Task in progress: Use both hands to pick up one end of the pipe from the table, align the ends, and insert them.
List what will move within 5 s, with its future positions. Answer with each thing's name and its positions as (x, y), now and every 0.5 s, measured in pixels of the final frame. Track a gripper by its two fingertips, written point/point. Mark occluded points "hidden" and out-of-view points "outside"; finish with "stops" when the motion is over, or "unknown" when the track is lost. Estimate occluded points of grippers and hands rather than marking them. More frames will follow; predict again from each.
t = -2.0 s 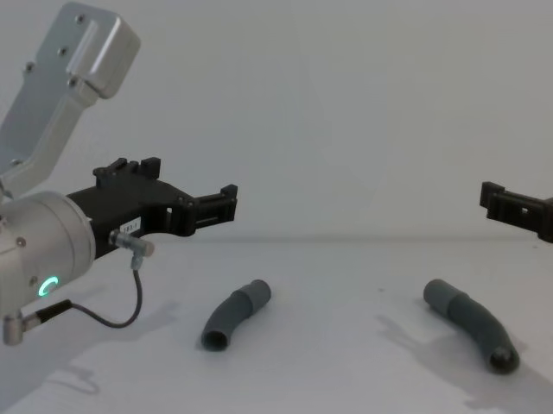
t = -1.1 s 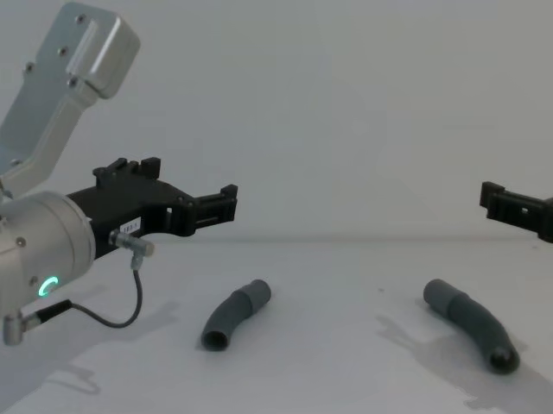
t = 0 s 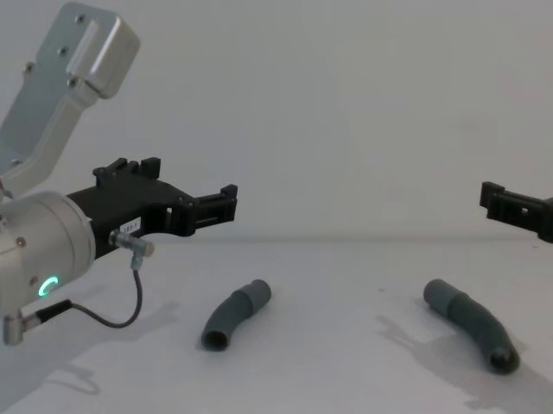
left gripper: (153, 167)/(232, 200) (154, 167)/(232, 201) (168, 179)/(244, 208) (175, 200)/(248, 224) (175, 223)/(245, 242) (194, 241)/(264, 260) (200, 260)/(270, 279) (207, 275)/(276, 294) (210, 281)/(279, 300) (213, 284)/(281, 304) (219, 287)/(275, 303)

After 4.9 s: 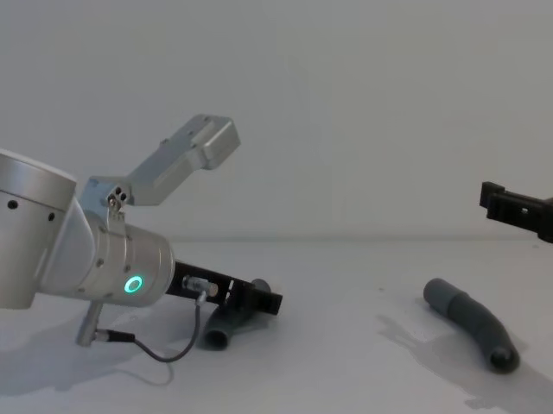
gray corrugated pipe with white connector: (239, 309) (235, 307) (233, 307) (239, 292) (258, 256) (280, 222) (291, 201) (301, 180) (309, 164) stops
left gripper: (216, 285)/(277, 304) (233, 291)/(264, 299) (237, 292)/(262, 298) (243, 275)/(268, 286) (265, 235)/(288, 251) (292, 200)/(312, 218) (306, 178)/(324, 200) (321, 155)/(335, 182) (333, 137)/(344, 167) stops
right gripper: (486, 195)/(551, 168) (486, 195)/(551, 168) (486, 195)/(551, 168) (486, 195)/(551, 168) (486, 196)/(551, 170) (481, 207)/(549, 181) (463, 234)/(531, 211) (445, 261)/(513, 240) (430, 286)/(498, 268) (429, 301)/(492, 284) (430, 313)/(490, 296)

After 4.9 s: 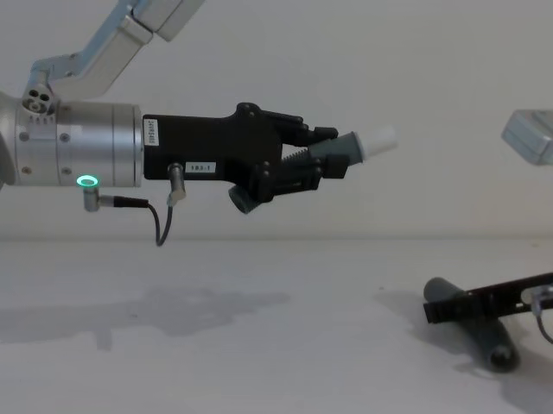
gray corrugated pipe with open socket: (475, 321) (475, 321) (477, 320) (483, 319) (486, 287) (486, 235) (486, 184) (504, 135) (527, 109) (525, 103) (511, 104)
right gripper: (429, 313)/(490, 296) (430, 315)/(491, 298) (443, 312)/(476, 301) (448, 309)/(467, 298) (447, 279)/(472, 266) (449, 235)/(466, 214) (452, 190)/(460, 162) (471, 147)/(471, 112) (498, 127)/(489, 90) (498, 125)/(485, 87) (483, 127)/(470, 89)

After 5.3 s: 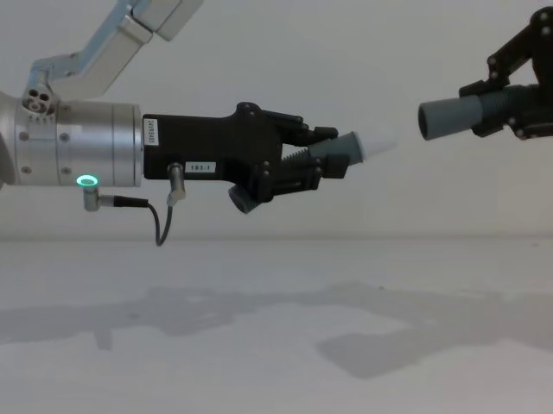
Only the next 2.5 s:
gray corrugated pipe with open socket: (503, 107) (493, 112) (483, 116) (473, 121) (465, 119) (457, 117)
right gripper: (476, 130)/(463, 92) (466, 135)/(453, 97) (457, 139)/(444, 103) (447, 144)/(434, 108) (440, 143)/(426, 107) (433, 141)/(419, 105)

